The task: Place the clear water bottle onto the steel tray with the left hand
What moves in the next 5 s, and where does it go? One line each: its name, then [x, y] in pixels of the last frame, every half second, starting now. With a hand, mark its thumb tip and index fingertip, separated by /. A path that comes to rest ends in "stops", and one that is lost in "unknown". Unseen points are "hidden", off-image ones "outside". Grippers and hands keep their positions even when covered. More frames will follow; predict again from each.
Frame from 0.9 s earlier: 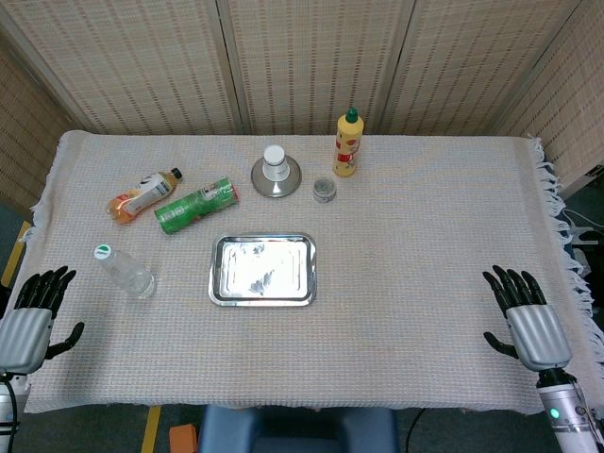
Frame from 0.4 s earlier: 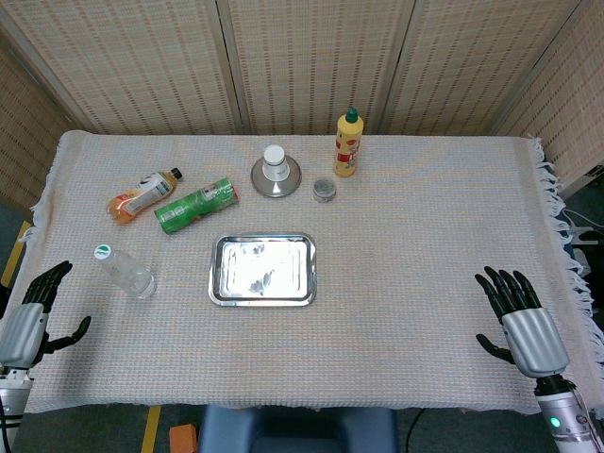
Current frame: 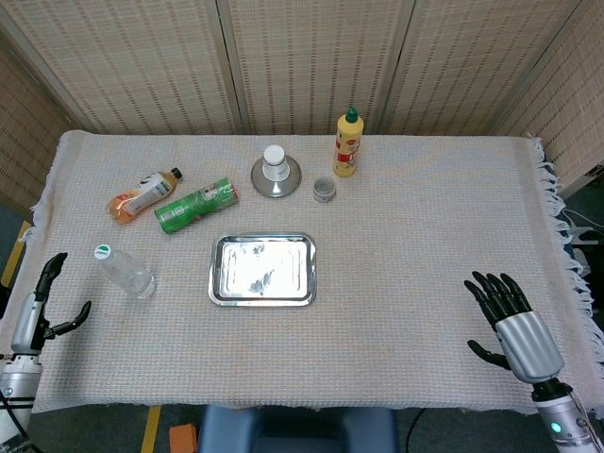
clear water bottle: [126, 272] [126, 272] [126, 272] [132, 268] [133, 269] [123, 268] [113, 262] [150, 271] [100, 245] [136, 259] [161, 261]
left robot hand: [90, 302]/[66, 254] [109, 291]/[89, 247] [133, 293]/[116, 248] [143, 287]/[126, 246] [143, 282]/[132, 250] [135, 277]/[127, 250] [127, 271]/[123, 245] [162, 284]/[165, 257] [119, 257]/[117, 225] [149, 271]/[151, 244] [171, 274]/[174, 247]
right robot hand: [469, 342]/[465, 281] [467, 341]/[461, 281] [466, 341]/[460, 281] [467, 341]/[460, 281] [467, 342]/[459, 282] [466, 344]/[458, 284] [464, 348]/[455, 287] stops

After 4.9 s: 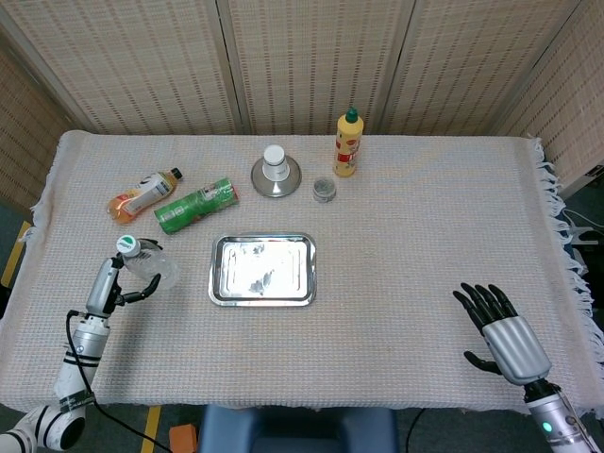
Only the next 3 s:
clear water bottle: [148, 262] [210, 256] [238, 261] [258, 265] [254, 263] stops
left robot hand: [160, 275]/[161, 248] [218, 271]/[225, 241] [244, 275]/[243, 240] [264, 278]/[259, 238] [253, 279]/[255, 232] [210, 285]/[212, 239] [104, 311]/[102, 264]
right robot hand: [465, 353]/[454, 293] [465, 350]/[455, 290] [466, 350]/[456, 289] [467, 350]/[458, 289] [467, 352]/[457, 290] [467, 353]/[457, 292] [472, 347]/[465, 286]

